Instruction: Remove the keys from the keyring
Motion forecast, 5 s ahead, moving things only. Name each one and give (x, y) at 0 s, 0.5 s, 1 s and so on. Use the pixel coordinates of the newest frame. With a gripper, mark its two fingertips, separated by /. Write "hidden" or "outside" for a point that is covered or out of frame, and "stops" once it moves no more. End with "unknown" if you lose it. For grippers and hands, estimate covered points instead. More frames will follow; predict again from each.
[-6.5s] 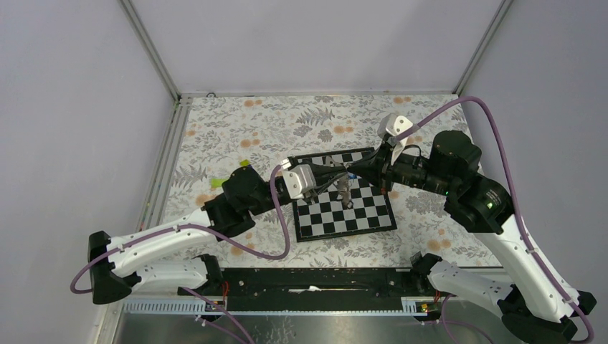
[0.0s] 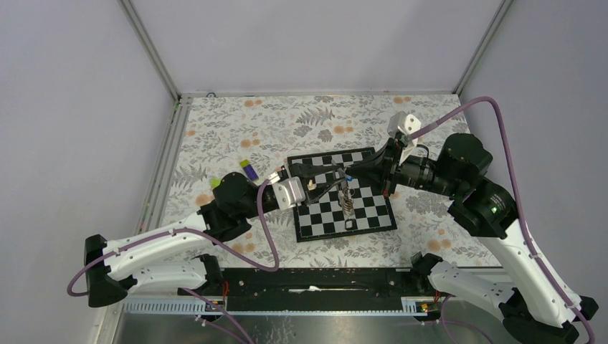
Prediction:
metal keyring with keys and tags: (346, 196) (345, 195) (345, 193) (344, 192) (343, 191) (343, 190) (342, 189) (341, 188) stops
robot's left gripper: (342, 167)/(345, 177) (341, 166)/(344, 172) (341, 165)/(344, 172) (343, 173)/(343, 173) (342, 171)/(342, 172) (339, 169)/(339, 169) (338, 168)/(338, 168) (339, 165)/(339, 166) (342, 163)/(342, 163) stops

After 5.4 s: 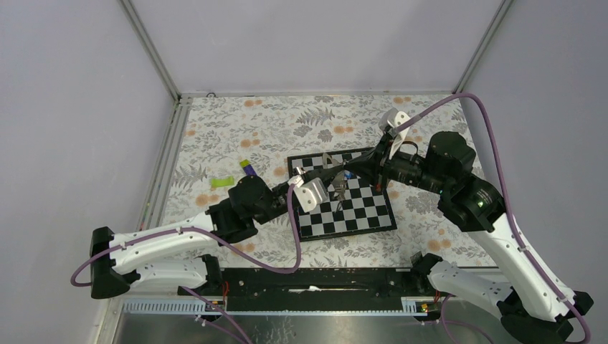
robot's left gripper: (344, 168)/(344, 168) (344, 168)/(344, 169) (343, 169)/(344, 169) (344, 170)/(344, 171) (344, 171)/(344, 171) (343, 171)/(344, 172) (343, 171)/(344, 172) (344, 171)/(344, 171) (342, 170)/(343, 170) (343, 171)/(344, 172) (349, 179)/(349, 180)

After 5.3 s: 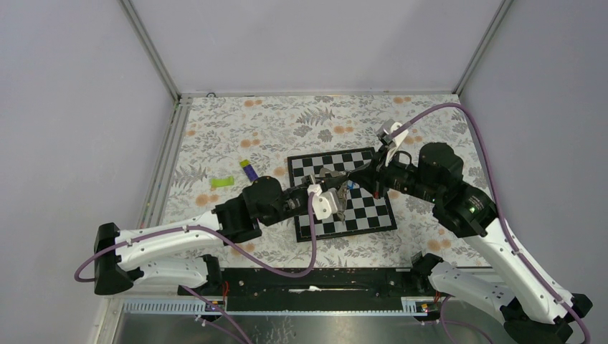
metal keyring with keys and tags: (339, 191) (341, 191) (344, 191) (346, 192) (347, 197) (348, 205) (351, 219) (352, 228) stops
robot's left gripper: (349, 180)/(349, 180) (350, 180)/(350, 180) (350, 179)/(351, 181) (347, 177)/(351, 191) (336, 185)/(341, 209) (322, 180)/(328, 227) (334, 190)/(336, 216) (340, 192)/(342, 216) (357, 193)/(357, 213) (358, 194)/(358, 216) (362, 199)/(362, 217)
robot's right gripper: (349, 175)/(349, 175) (353, 171)/(353, 171) (355, 170)/(355, 170) (355, 165)/(355, 165) (361, 176)/(361, 176) (367, 192)/(367, 192) (366, 203)/(366, 203) (364, 203)/(364, 203) stops

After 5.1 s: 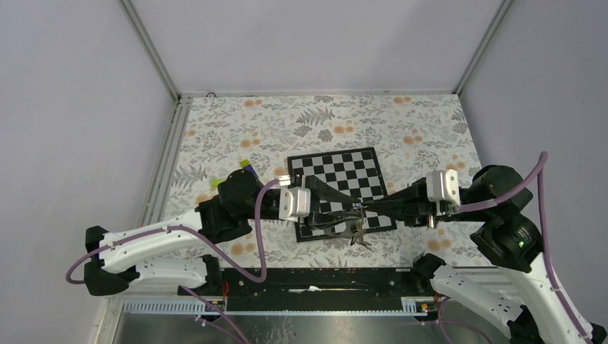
metal keyring with keys and tags: (350, 226) (350, 215) (352, 217) (351, 215) (349, 212) (347, 207) (345, 203) (346, 200) (346, 198) (344, 205) (350, 212)
robot's left gripper: (362, 201)/(362, 215) (361, 207)/(361, 210) (359, 208)/(359, 211) (356, 209)/(356, 211) (355, 206)/(355, 208) (353, 201)/(352, 203) (353, 195)/(353, 197) (353, 191)/(353, 193) (354, 185)/(354, 187) (345, 166)/(349, 179) (329, 155)/(336, 175)
robot's right gripper: (361, 204)/(361, 204) (361, 205)/(361, 205) (361, 202)/(361, 202) (363, 204)/(363, 204) (361, 202)/(361, 202) (358, 195)/(358, 195) (358, 190)/(358, 190) (356, 186)/(356, 186) (355, 181)/(355, 181) stops

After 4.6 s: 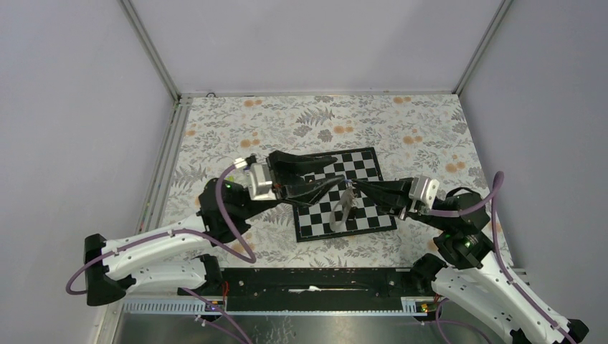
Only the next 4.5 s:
metal keyring with keys and tags: (343, 207) (352, 213) (358, 218) (352, 214) (347, 211) (347, 209) (346, 207) (344, 204) stops
robot's left gripper: (338, 159)/(344, 175) (332, 161)/(339, 179) (345, 175)/(349, 194) (353, 180)/(355, 200) (357, 184)/(359, 198) (358, 189)/(358, 191) (357, 191)/(357, 193) (349, 188)/(349, 189) (348, 185)/(349, 186) (353, 185)/(353, 185)

